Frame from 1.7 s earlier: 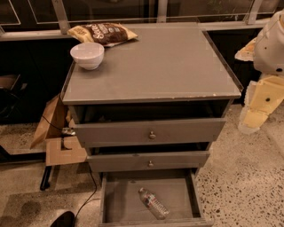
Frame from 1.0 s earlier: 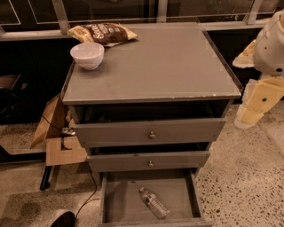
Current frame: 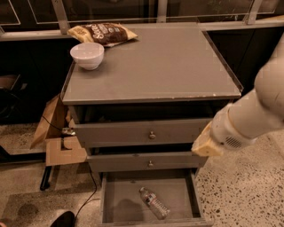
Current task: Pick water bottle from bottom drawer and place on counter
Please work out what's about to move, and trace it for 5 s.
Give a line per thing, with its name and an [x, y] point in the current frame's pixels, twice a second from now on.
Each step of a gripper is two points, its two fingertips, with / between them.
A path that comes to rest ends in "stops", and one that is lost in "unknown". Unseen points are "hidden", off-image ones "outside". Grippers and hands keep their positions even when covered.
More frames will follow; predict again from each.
robot gripper: [194, 144]/[192, 151] [186, 151]/[184, 157] [184, 156]/[182, 162] [176, 172]/[175, 177] [171, 181]/[169, 186] [168, 187]/[166, 192] [168, 190]/[166, 195] [164, 197]/[162, 202] [162, 201]/[159, 206] [160, 203]/[156, 208] [158, 201]/[154, 207]

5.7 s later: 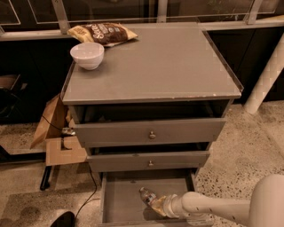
clear plastic water bottle: [154, 204] [154, 204] [154, 204] [154, 204] [154, 203] [154, 202] [154, 201] [155, 202] [157, 203] [161, 201] [164, 197]
robot gripper: [155, 199]/[151, 206] [157, 194]/[148, 214] [156, 192]/[146, 215] [155, 192]/[146, 212] [156, 192]/[147, 212] [157, 192]/[148, 210] [156, 194]/[149, 208] [157, 194]/[151, 207] [158, 195]/[153, 210] [160, 192]/[158, 208] [163, 188]/[161, 205]

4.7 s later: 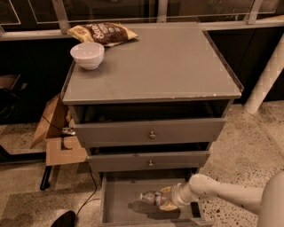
clear plastic water bottle: [162, 200] [165, 196] [167, 192] [169, 186] [171, 176] [171, 173] [171, 163] [171, 145] [172, 141] [175, 124] [171, 97]
robot gripper: [161, 191]/[159, 208] [164, 186]/[162, 204] [167, 182]/[165, 201] [169, 176]/[167, 195] [171, 165]/[170, 186] [171, 162]/[169, 183] [171, 152]/[169, 174] [171, 133]/[169, 156] [172, 129]/[169, 153] [175, 111]/[171, 135] [172, 85]/[167, 109]

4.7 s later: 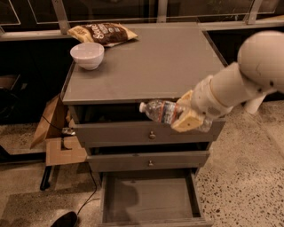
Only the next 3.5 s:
clear plastic water bottle: [176, 115] [168, 88] [159, 71] [151, 64] [149, 66] [149, 68] stops
robot gripper: [176, 103]/[171, 127] [170, 76]/[165, 100] [161, 60]/[156, 83] [153, 54]/[149, 75] [150, 56]/[146, 77] [151, 58]/[146, 78] stops

